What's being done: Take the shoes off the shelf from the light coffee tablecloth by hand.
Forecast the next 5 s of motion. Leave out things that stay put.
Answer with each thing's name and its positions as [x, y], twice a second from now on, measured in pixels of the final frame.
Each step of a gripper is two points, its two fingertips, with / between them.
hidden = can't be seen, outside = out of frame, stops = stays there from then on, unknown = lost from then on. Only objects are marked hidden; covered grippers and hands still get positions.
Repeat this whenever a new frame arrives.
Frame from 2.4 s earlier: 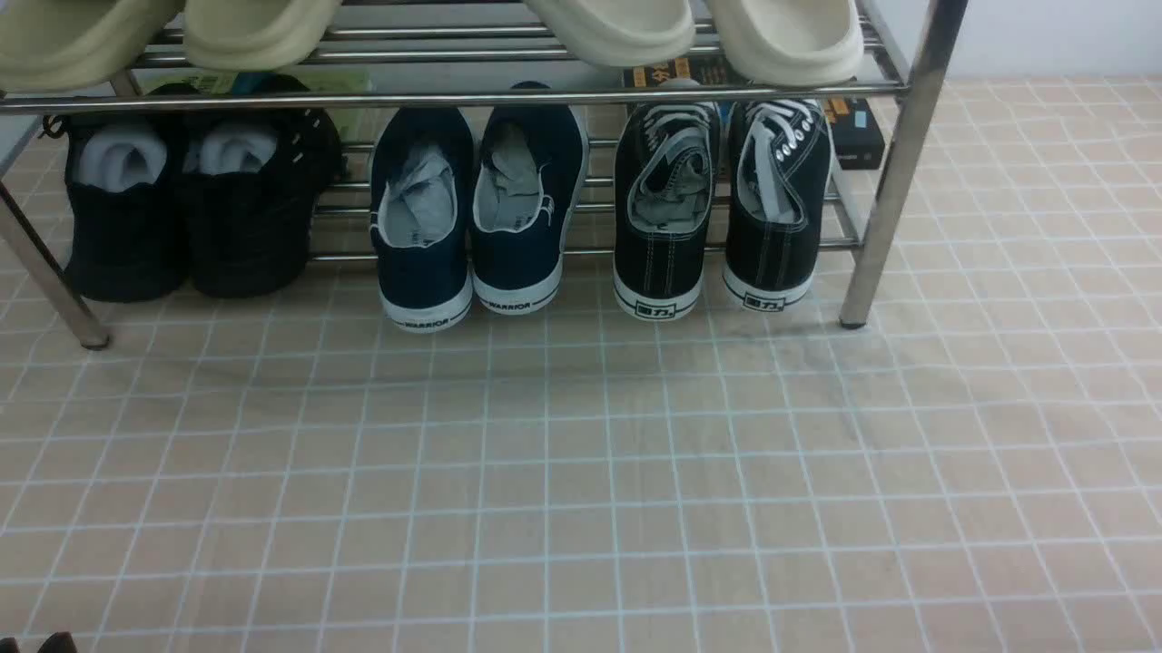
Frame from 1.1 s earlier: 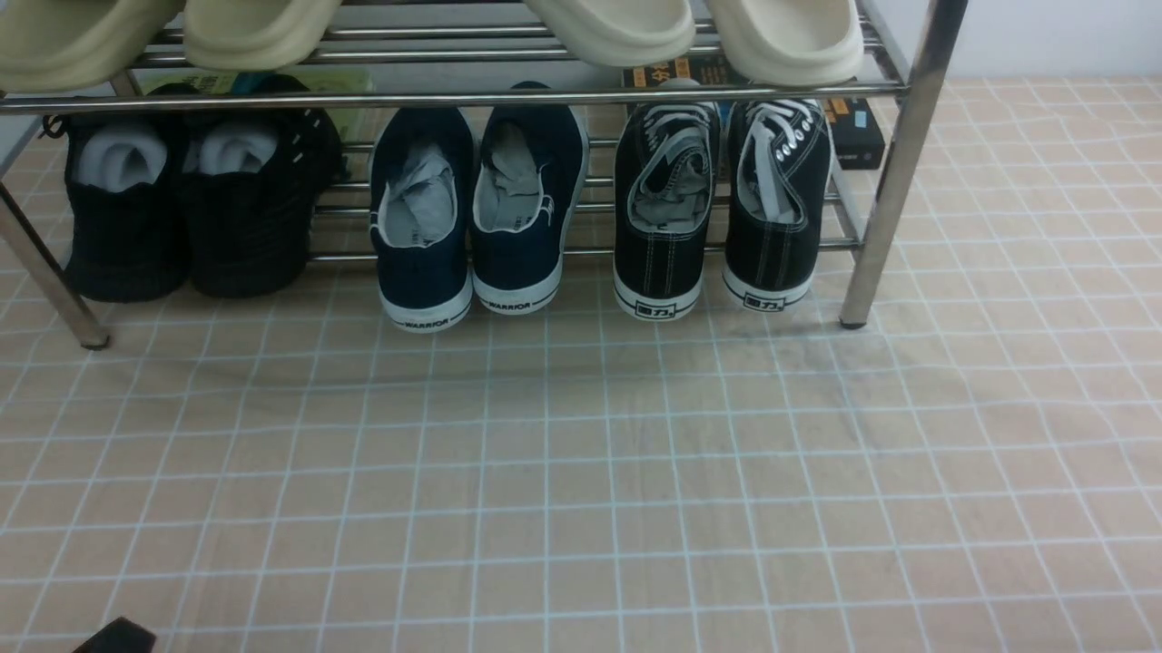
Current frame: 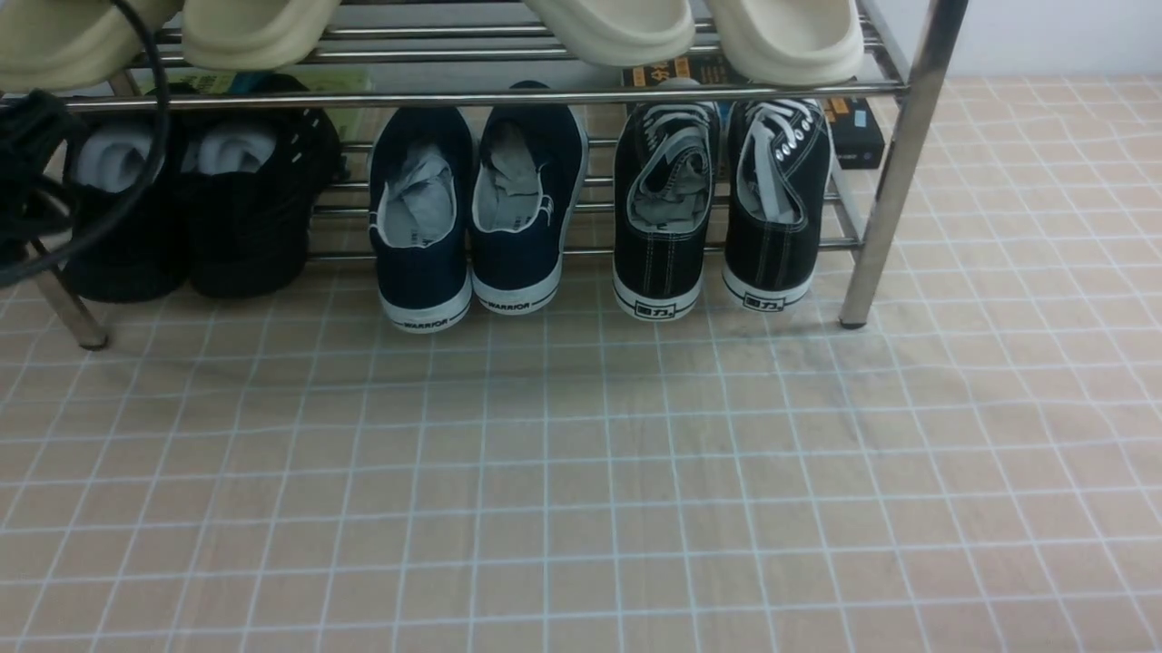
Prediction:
black knit sneaker: [131, 200] [131, 200] [131, 200] [127, 202] [103, 219] [59, 283] [46, 408] [87, 418] [109, 431] [100, 447] [106, 473]
robot's left gripper: [7, 231]/[44, 201] outside/[24, 192] [73, 214]/[107, 157] [96, 214]/[110, 190] [62, 188]/[64, 186] outside outside [24, 403]/[26, 399] [7, 435]/[10, 431] outside outside/[16, 466]

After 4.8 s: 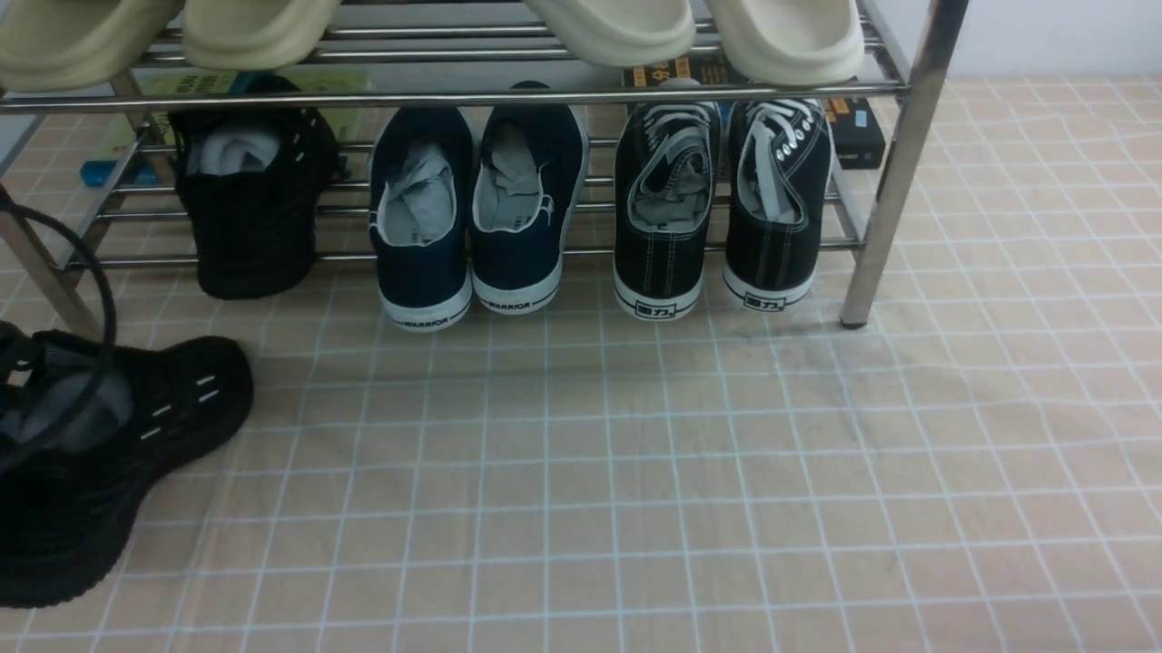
black knit sneaker: [94, 457] [123, 497] stops
black knit sneaker: [254, 190] [254, 190] [254, 190] [254, 190] [254, 190] [256, 205] [218, 236] [205, 346] [234, 407] [266, 423] [284, 456]
beige slipper: [80, 33] [80, 33] [80, 33] [85, 33] [91, 33] [101, 30] stops
robot's left gripper: outside outside [48, 225]/[54, 220] [153, 216]/[198, 154] [191, 234]/[223, 175] [214, 217]/[215, 216] [154, 220]/[155, 219] [106, 356]/[108, 355] [180, 397]/[182, 396] [208, 415]/[210, 413] [191, 430]/[228, 403]

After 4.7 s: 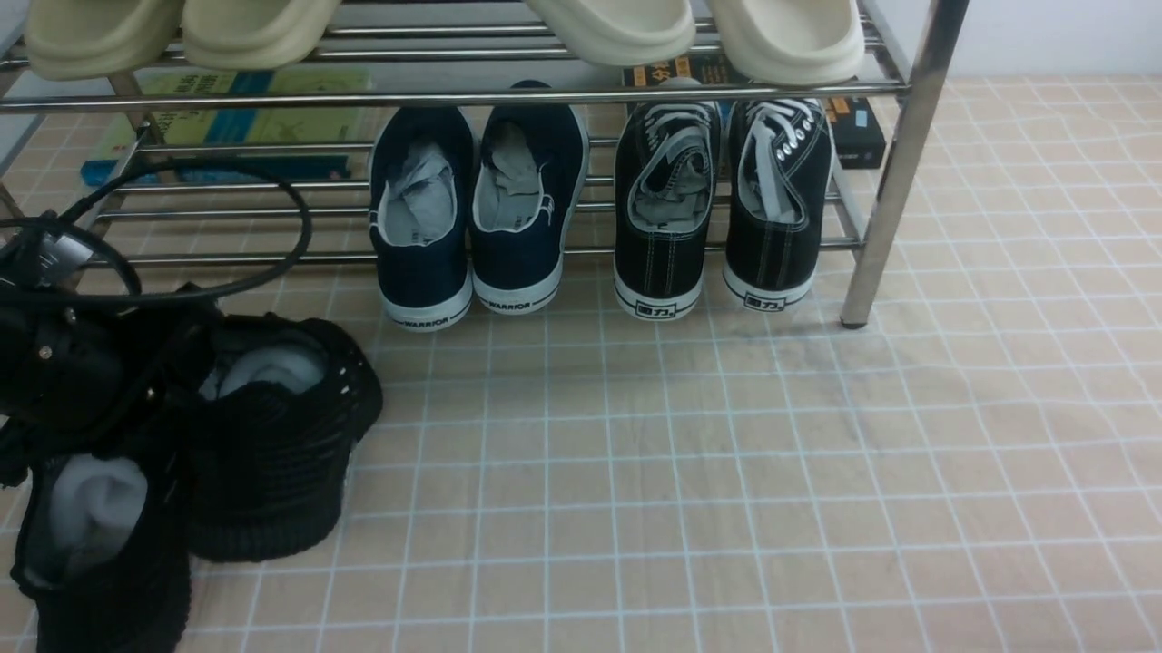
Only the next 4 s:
black knit sneaker: [276, 435] [289, 469] [294, 483] stops
robot's left gripper: [211, 428]/[216, 425] [141, 377]/[192, 349] outside [25, 623]/[27, 622] outside outside stops

